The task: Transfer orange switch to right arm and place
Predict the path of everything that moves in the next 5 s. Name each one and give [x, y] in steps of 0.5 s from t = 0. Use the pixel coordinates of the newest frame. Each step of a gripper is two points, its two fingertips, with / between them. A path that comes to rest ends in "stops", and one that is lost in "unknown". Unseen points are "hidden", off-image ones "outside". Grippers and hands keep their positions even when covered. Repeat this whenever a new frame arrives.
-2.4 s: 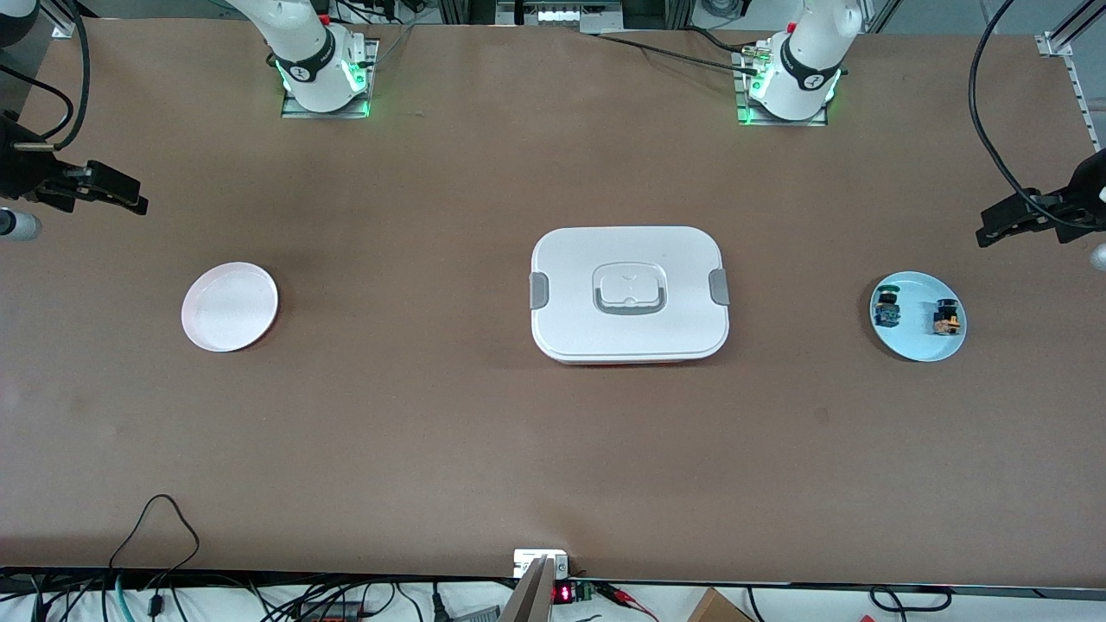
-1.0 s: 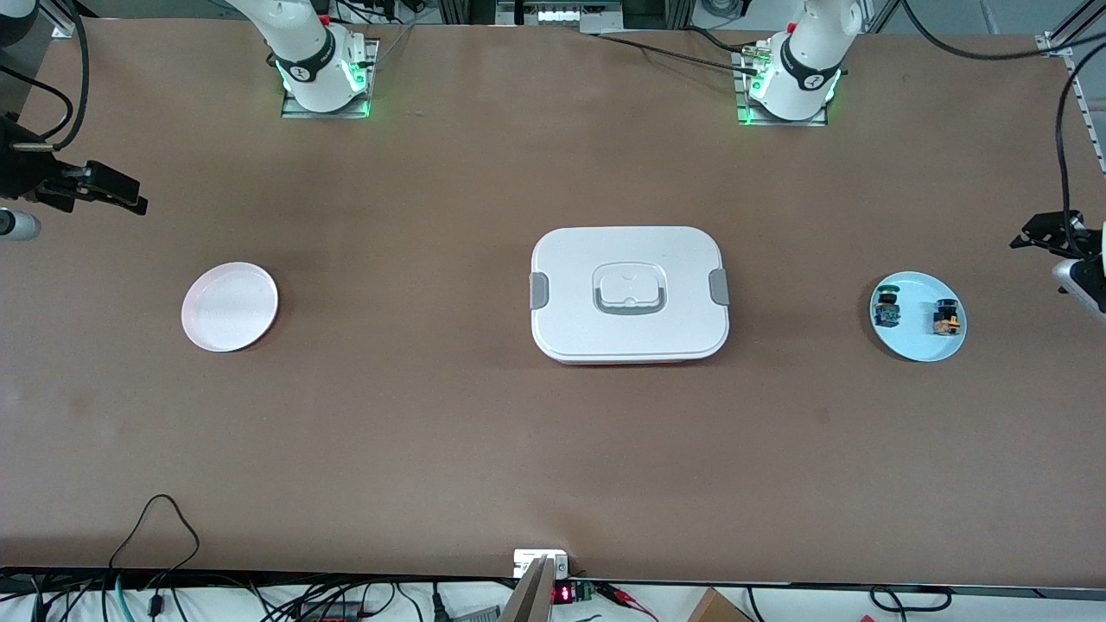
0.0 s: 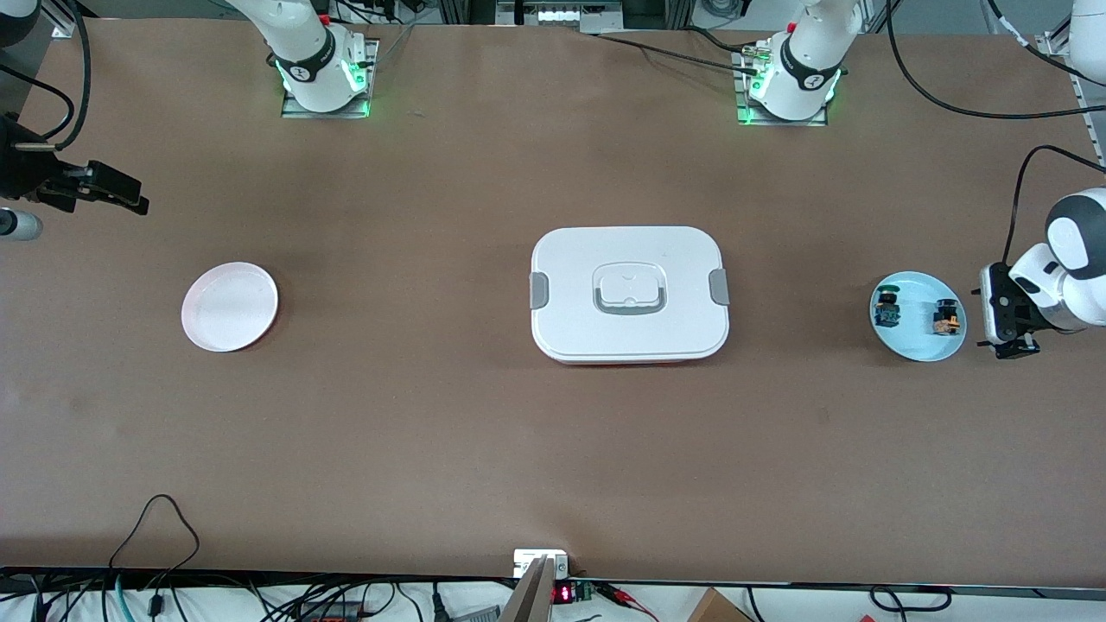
orange switch: [945, 316] [945, 316] [945, 316] [945, 316] [945, 316] [943, 316] [941, 316] [899, 311] [791, 296] [634, 270] [543, 254]
robot's left gripper: [977, 296]/[983, 343] [964, 292]/[970, 337] [953, 295]/[959, 339] [952, 295]/[958, 338] [946, 298]/[953, 341] [945, 307]/[949, 339] [942, 306]/[949, 338] [913, 303]/[916, 338] [800, 278]/[793, 319] [638, 247]/[628, 293] [488, 220]/[485, 270]
robot's right gripper: [73, 206]/[140, 209] [73, 206]/[140, 209] [73, 206]/[140, 209] [73, 206]/[140, 209] [73, 206]/[140, 209] [73, 206]/[140, 209] [74, 206]/[140, 209] [72, 206]/[138, 209] [73, 207]/[139, 210] [93, 210]/[155, 209] [203, 223]/[240, 210]

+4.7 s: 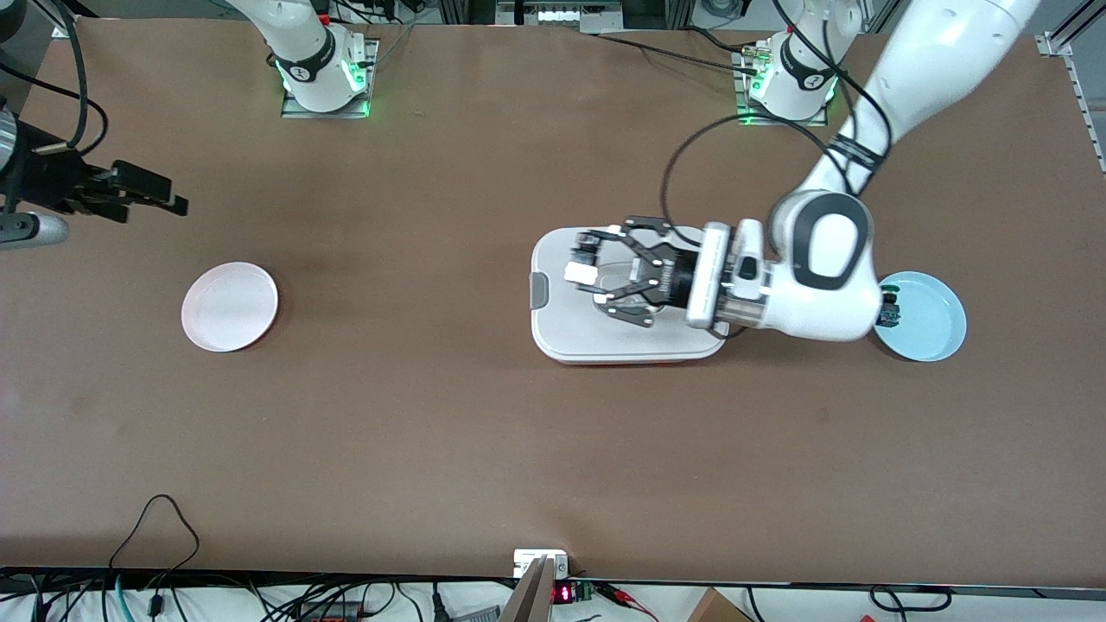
orange switch: [582, 261] [523, 250] [464, 239] [451, 237] stops
robot's left gripper: [588, 237]/[579, 285] [456, 205]/[456, 255] [448, 212]/[450, 263] [449, 214]/[450, 264] [450, 215]/[450, 265] [450, 215]/[451, 265] [450, 215]/[451, 265] [450, 215]/[451, 265] [449, 216]/[450, 266] [450, 216]/[451, 268] [518, 267]/[526, 335]
robot's right gripper: [127, 216]/[182, 210] [232, 221]/[260, 207] [291, 223]/[294, 214] [318, 234]/[313, 234] [371, 256]/[354, 267] [409, 250]/[396, 257] [455, 236]/[452, 244] stops

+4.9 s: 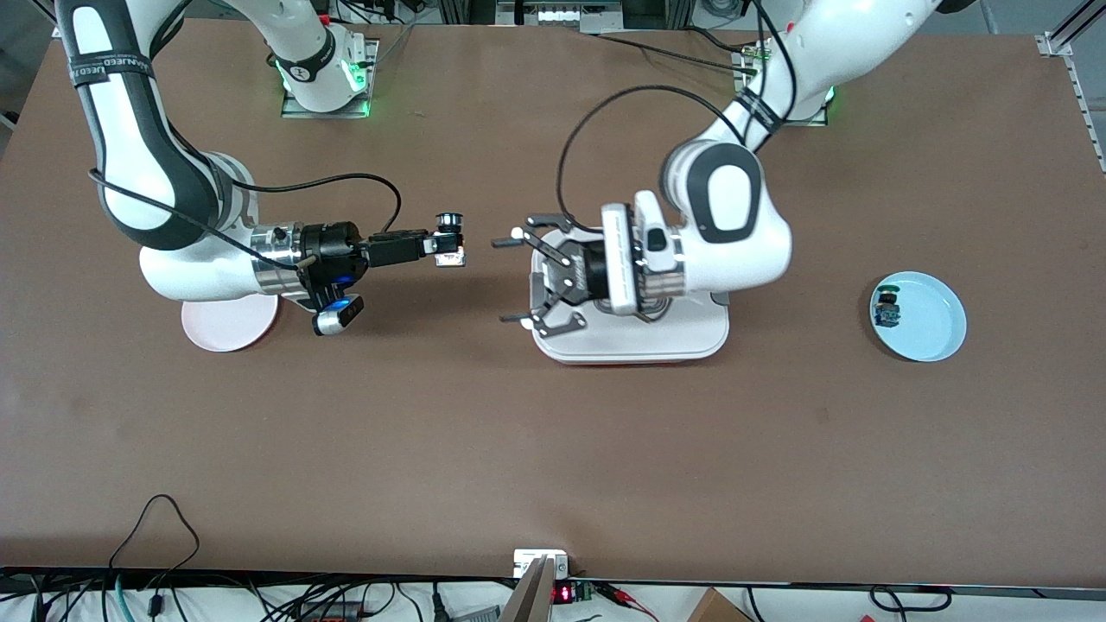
orange switch: [449, 240] [429, 238] [370, 237] [320, 235] hidden hidden [223, 299] stops
robot's left gripper: [492, 249]/[500, 317] [657, 310]/[663, 379] [840, 376]/[862, 443] [954, 382]/[986, 446] [1078, 373]/outside [1089, 256]/outside [1061, 234]/outside [1020, 222]/[1104, 273] [919, 172]/[1000, 208] [917, 212]/[989, 226] [911, 217]/[982, 228]
robot's right gripper: [457, 239]/[455, 243] [438, 238]/[436, 241] [371, 239]/[376, 236] [288, 242]/[301, 231] [207, 294]/[221, 278] [196, 315]/[206, 298] [207, 317]/[215, 300] [215, 318]/[221, 301] [221, 314]/[228, 293] [196, 329]/[214, 287] [183, 331]/[214, 288]

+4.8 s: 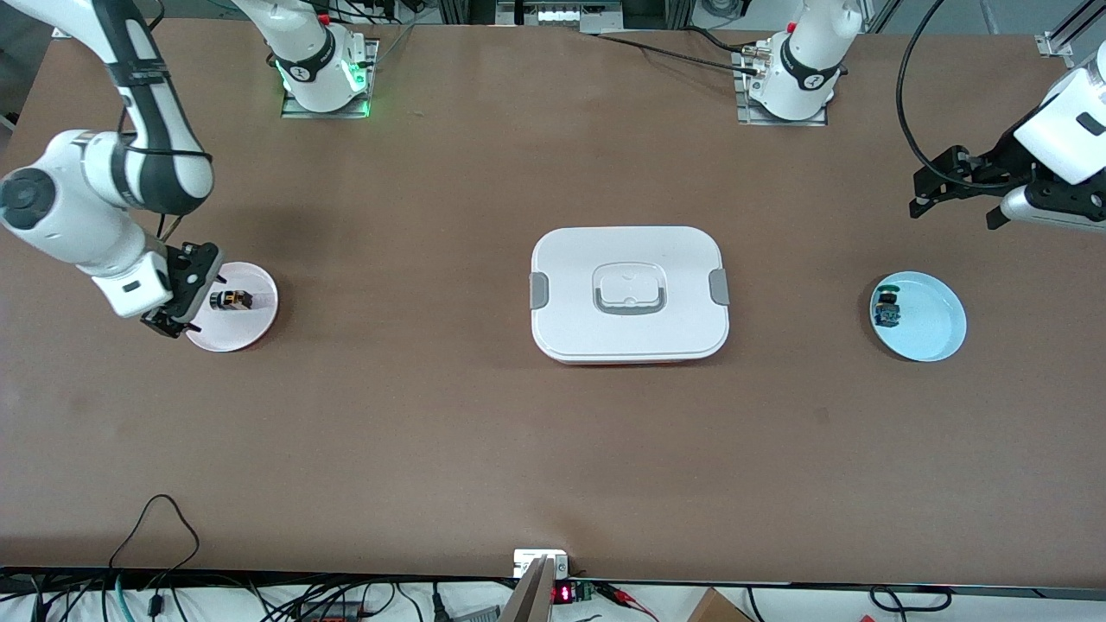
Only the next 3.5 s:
robot's left gripper: [913, 212]/[984, 223] [913, 222]/[983, 233] [931, 251]/[1002, 259] [938, 254]/[1009, 261] [951, 256]/[1026, 261] stops
robot's right gripper: [192, 328]/[216, 284] [175, 321]/[219, 289] [171, 266]/[221, 261] [120, 235]/[188, 232] [83, 246]/[151, 249] [93, 244]/[155, 248] [98, 231]/[160, 233] [76, 224]/[142, 226]

